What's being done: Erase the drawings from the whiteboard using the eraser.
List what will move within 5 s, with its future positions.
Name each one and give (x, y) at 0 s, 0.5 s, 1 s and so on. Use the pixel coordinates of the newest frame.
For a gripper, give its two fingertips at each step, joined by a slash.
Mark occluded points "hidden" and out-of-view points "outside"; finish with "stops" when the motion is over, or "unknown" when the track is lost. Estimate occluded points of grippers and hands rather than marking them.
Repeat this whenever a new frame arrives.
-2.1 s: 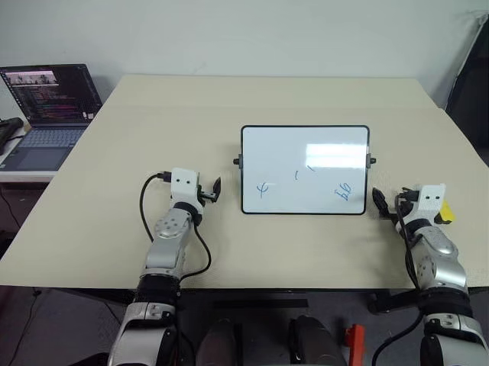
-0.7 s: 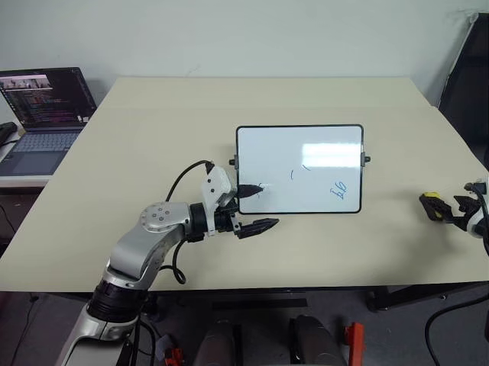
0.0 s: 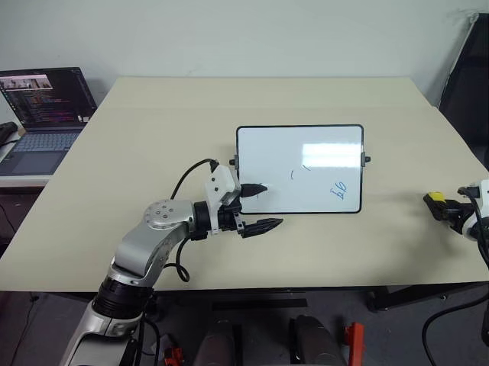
yellow and black eraser: (438, 206) (351, 96) (274, 174) (268, 182) (266, 178) (261, 196) (275, 188) (328, 159) (397, 186) (401, 182) (402, 169)
left gripper: (268, 188)/(283, 220) (212, 185)/(230, 211) (217, 194)/(234, 221) (219, 191)/(236, 221) (217, 182)/(233, 214) (217, 182)/(233, 214) (222, 179)/(237, 212) (220, 180)/(232, 213) (219, 180)/(231, 213) (223, 182)/(235, 215) (223, 180)/(235, 214)
right gripper: (424, 197)/(444, 200) (333, 99)/(359, 88) (258, 176)/(272, 166) (256, 185)/(267, 174) (254, 181)/(265, 171) (250, 200)/(259, 188) (263, 192)/(274, 180) (308, 163)/(327, 150) (374, 190)/(393, 178) (377, 186)/(396, 174) (378, 173)/(398, 161)

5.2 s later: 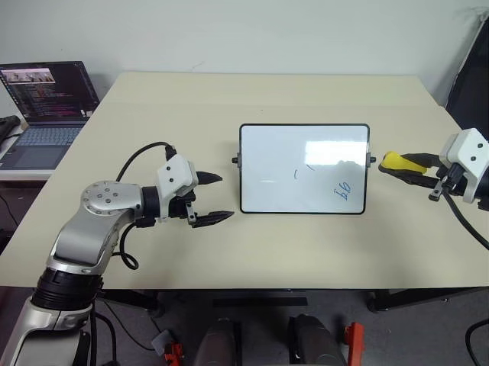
yellow and black eraser: (403, 164) (359, 154) (316, 158) (294, 178) (323, 179) (402, 175) (418, 190) (417, 184) (390, 155) (359, 165) (349, 174)
left gripper: (223, 179)/(235, 213) (227, 181)/(238, 215) (231, 184)/(242, 218) (232, 186)/(243, 220) (232, 184)/(242, 218) stops
right gripper: (378, 168)/(399, 156) (338, 156)/(356, 146) (300, 159)/(315, 150) (279, 179)/(292, 169) (305, 182)/(321, 171) (379, 180)/(399, 166) (394, 195)/(412, 181) (393, 190)/(411, 176) (368, 159)/(387, 146) (341, 165)/(358, 156) (333, 175)/(348, 166)

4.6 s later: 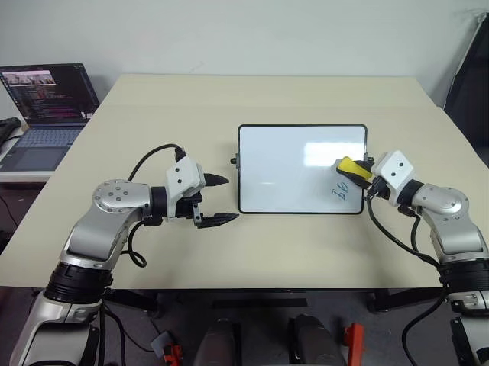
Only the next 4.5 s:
yellow and black eraser: (354, 169) (348, 175) (328, 212) (355, 172) (346, 193) (358, 185) (406, 164) (441, 198) (446, 205) (455, 209)
left gripper: (230, 181)/(240, 215) (229, 182)/(240, 216) (228, 183)/(238, 217) (229, 181)/(239, 216) (231, 181)/(240, 216) (233, 181)/(242, 216) (254, 186)/(263, 222) (278, 194)/(286, 233) (231, 155)/(251, 183) (191, 165)/(225, 176)
right gripper: (336, 169)/(352, 161) (332, 176)/(347, 167) (313, 214)/(325, 204) (342, 174)/(355, 165) (333, 195)/(347, 186) (342, 186)/(359, 178) (391, 164)/(411, 157) (428, 198)/(443, 189) (427, 155)/(465, 149) (386, 177)/(427, 175)

